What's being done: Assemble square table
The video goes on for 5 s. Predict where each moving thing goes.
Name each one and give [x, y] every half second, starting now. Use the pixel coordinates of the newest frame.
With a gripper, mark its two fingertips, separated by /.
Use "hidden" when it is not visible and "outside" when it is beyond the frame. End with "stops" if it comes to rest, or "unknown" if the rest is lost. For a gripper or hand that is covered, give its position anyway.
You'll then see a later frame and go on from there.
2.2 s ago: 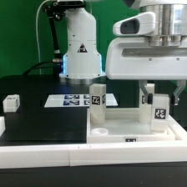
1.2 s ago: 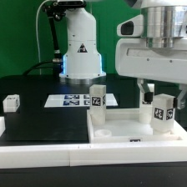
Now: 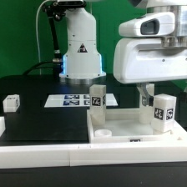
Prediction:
gripper: [152, 105]/[184, 102] [152, 106]/[177, 102] [158, 105]/[170, 103] [157, 104]/[172, 104] [157, 103]/[173, 105] [158, 102]/[172, 106] [156, 102]/[173, 106] [147, 103]/[183, 106] [148, 105]/[183, 104] [152, 106]/[178, 104] [157, 105]/[172, 104]

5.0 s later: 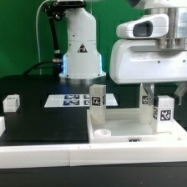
gripper: [157, 105]/[172, 104] [156, 105]/[173, 106] [156, 105]/[170, 108] [157, 105]/[168, 108] [153, 104]/[182, 110] [153, 106]/outside [153, 107]/outside [154, 107]/[185, 105] [161, 107]/[177, 106] [157, 107]/[173, 107] [153, 107]/[169, 109]

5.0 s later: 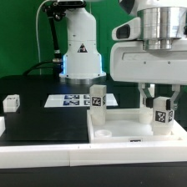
white table leg: [163, 117] [164, 118] [164, 118] [164, 118] [164, 118] [164, 118] [164, 118] [155, 118] [143, 118] stops
white square tabletop: [132, 128] [132, 129] [132, 129] [132, 129] [132, 129] [132, 129] [132, 129] [125, 127] [117, 125] [116, 126] [116, 127]
gripper: [153, 107]/[169, 109] [153, 107]/[163, 109] [148, 105]/[172, 110] [150, 106]/[185, 109] [147, 107]/[184, 107] [148, 108]/[183, 106] [157, 107]/[173, 107] [150, 107]/[167, 108] [137, 106]/[152, 108] [128, 104]/[157, 110] [123, 97]/[156, 101]

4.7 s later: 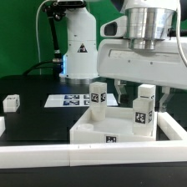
gripper: [127, 104]/[157, 110] [115, 87]/[149, 90] [66, 76]/[101, 77] [64, 77]/[100, 78] [21, 82]/[56, 84] outside/[24, 84] outside/[15, 87] outside/[13, 88] outside/[14, 89] outside/[17, 91] outside/[19, 91]

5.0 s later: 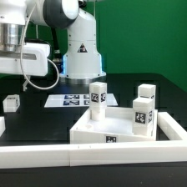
white table leg: [12, 103] [12, 103] [12, 103] [12, 103] [12, 103] [12, 103] [12, 103] [12, 103] [13, 103] [17, 97] [21, 86]
gripper: outside/[19, 91] outside/[22, 93] outside/[25, 99] [2, 97]/[28, 95] outside/[21, 92] outside/[21, 93] outside/[22, 101] outside/[24, 101] [5, 102]/[20, 101] [7, 102]/[18, 101] [15, 84]/[26, 83]

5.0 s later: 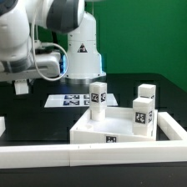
white table leg: [21, 86] [24, 84] [29, 85] [33, 82] [39, 78] [36, 65] [54, 51] [86, 40] [89, 41] [89, 51] [85, 63]
gripper: [15, 84]/[26, 83] [16, 89]/[27, 88] [24, 82]/[36, 81] [19, 83]/[32, 83] [37, 76]/[51, 76] [22, 65]/[36, 66] [51, 53]/[66, 53] [77, 38]/[93, 37] [81, 39]/[97, 38] [80, 52]/[96, 52] [78, 54]/[94, 54]

